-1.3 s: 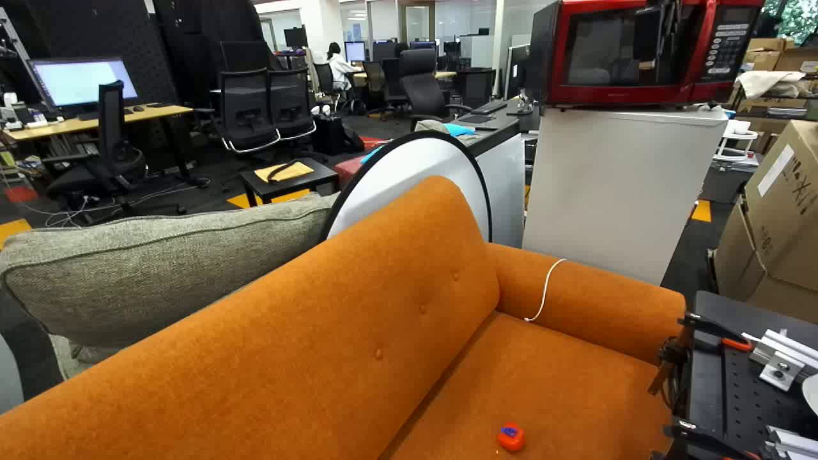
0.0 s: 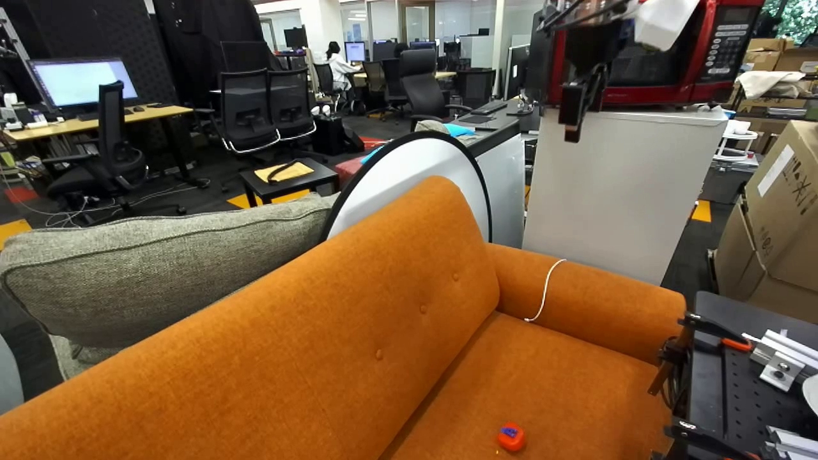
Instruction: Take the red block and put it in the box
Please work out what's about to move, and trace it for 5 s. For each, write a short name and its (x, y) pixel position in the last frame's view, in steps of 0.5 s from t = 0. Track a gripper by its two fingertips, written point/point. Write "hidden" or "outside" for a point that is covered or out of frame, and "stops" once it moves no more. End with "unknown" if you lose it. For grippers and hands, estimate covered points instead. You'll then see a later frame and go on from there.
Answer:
gripper: (589, 111)/(570, 139) (566, 136)/(549, 165) (551, 167)/(537, 196) (529, 265)/(529, 297) (525, 263)/(524, 296) (522, 308)/(523, 341) (518, 356)/(522, 389) (516, 375)/(520, 407) (517, 382)/(520, 413) (516, 404)/(513, 432) (509, 419)/(503, 447)

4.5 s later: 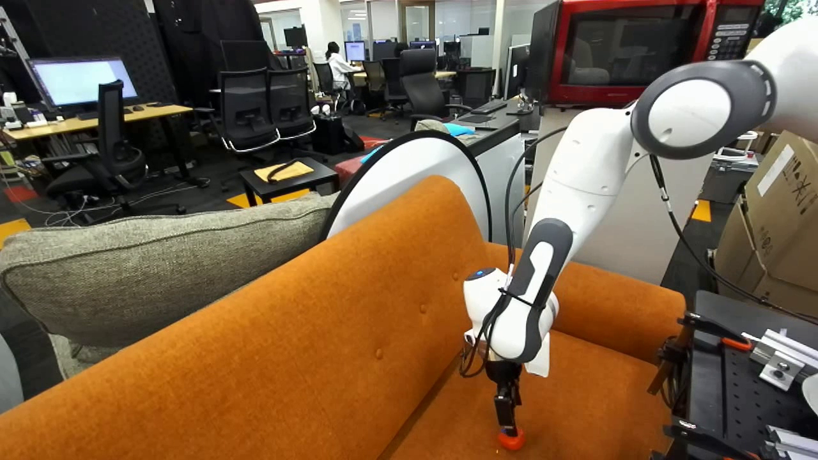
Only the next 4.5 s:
red block with blue top: (511, 437) (511, 438) (512, 441) (513, 444) (514, 441) (490, 427) (464, 426) hidden hidden hidden
gripper: (515, 403)/(513, 431) (510, 419)/(504, 447) (509, 420)/(502, 448) (517, 425)/(511, 454) (521, 428)/(516, 450) (507, 419)/(502, 440) (465, 405)/(467, 427) (453, 451)/outside outside outside

